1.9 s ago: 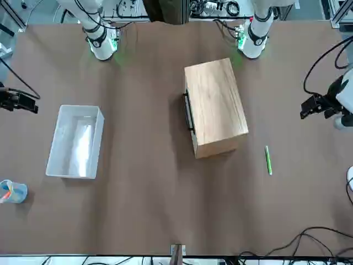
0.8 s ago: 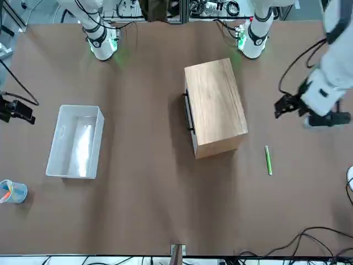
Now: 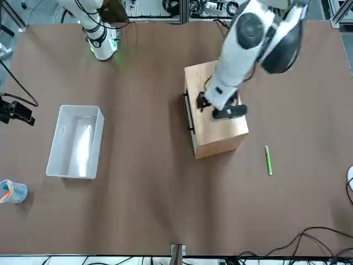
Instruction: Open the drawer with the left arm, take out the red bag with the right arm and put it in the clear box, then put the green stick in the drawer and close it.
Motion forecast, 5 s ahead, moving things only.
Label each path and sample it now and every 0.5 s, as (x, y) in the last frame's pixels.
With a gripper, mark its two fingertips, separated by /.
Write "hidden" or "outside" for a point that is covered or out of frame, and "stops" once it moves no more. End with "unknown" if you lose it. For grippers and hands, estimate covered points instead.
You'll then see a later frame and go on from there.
wooden drawer with black handle: (208, 110) (208, 110) (208, 110) (208, 110) (208, 110) (208, 110) (205, 110) (196, 112) (192, 113) (188, 114) (184, 114)
red cube-shaped bag: hidden hidden hidden hidden hidden hidden (196, 109) (188, 110) (184, 111) (180, 111) (176, 112)
left gripper: (33, 125)/(35, 120) (34, 126)/(35, 121) (33, 128)/(35, 123) (33, 130)/(34, 125) (33, 131)/(35, 125) (32, 131)/(34, 126) (33, 131)/(34, 126) stops
right gripper: (201, 112)/(199, 107) (168, 117)/(167, 112) (176, 115)/(175, 109) (185, 113)/(183, 106) (188, 116)/(186, 110) (188, 116)/(187, 111) (183, 116)/(181, 112) (173, 116)/(172, 112) (169, 116)/(168, 112) (164, 116)/(163, 111) (160, 116)/(159, 110)

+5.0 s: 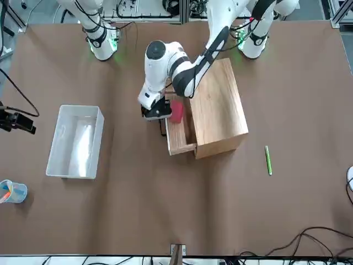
green stick: (269, 160) (269, 160) (269, 160) (269, 160) (269, 160) (269, 160) (269, 160) (269, 160) (269, 160) (271, 159) (278, 151)
left gripper: (34, 134)/(36, 128) (34, 134)/(36, 129) (35, 135)/(37, 130) (60, 132)/(62, 127) (85, 137)/(88, 131) (127, 125)/(131, 120) (159, 112)/(165, 109) (166, 114)/(172, 113) (170, 116)/(177, 116) (172, 117)/(180, 117) (174, 116)/(183, 116)
right gripper: (160, 116)/(159, 110) (170, 103)/(169, 97) (184, 108)/(183, 102) (228, 126)/(226, 121) (265, 140)/(262, 134) (272, 154)/(267, 151) (271, 160)/(265, 159) (271, 162)/(263, 162) (270, 163)/(264, 164) (272, 162)/(269, 162) (280, 155)/(276, 155)

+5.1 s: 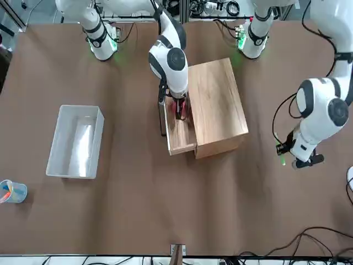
red cube-shaped bag: (178, 110) (178, 111) (176, 114) (144, 122) (100, 138) (66, 149) (66, 149) (71, 147) (72, 146) stops
green stick: (280, 149) (283, 135) (276, 119) (235, 116) (199, 111) (181, 108) (182, 112) (179, 114) (174, 116) (171, 118) (171, 118)
left gripper: (174, 115)/(183, 115) (175, 116)/(181, 116) (173, 121)/(180, 121) (144, 132)/(150, 129) (105, 146)/(110, 142) (75, 152)/(77, 146) (75, 149)/(77, 142) (78, 148)/(79, 139) (80, 148)/(80, 139) (92, 147)/(93, 137) (114, 142)/(116, 135)
right gripper: (281, 152)/(277, 153) (285, 140)/(281, 140) (278, 124)/(274, 124) (235, 121)/(230, 121) (199, 114)/(195, 115) (183, 108)/(178, 109) (195, 115)/(188, 115) (222, 121)/(216, 119) (259, 117)/(255, 112) (288, 112)/(286, 106) (294, 112)/(292, 106)

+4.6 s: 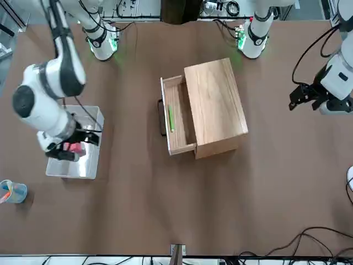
wooden drawer with black handle: (184, 114) (184, 114) (184, 114) (185, 114) (191, 113) (208, 110) stops
left gripper: (97, 146)/(99, 136) (118, 141)/(120, 135) (137, 138)/(140, 134) (153, 140)/(157, 137) (167, 136)/(171, 133) (180, 124)/(184, 121) (157, 138)/(161, 134) (98, 149)/(101, 144) (56, 140)/(58, 135) (49, 132)/(51, 126) (42, 124)/(44, 118)

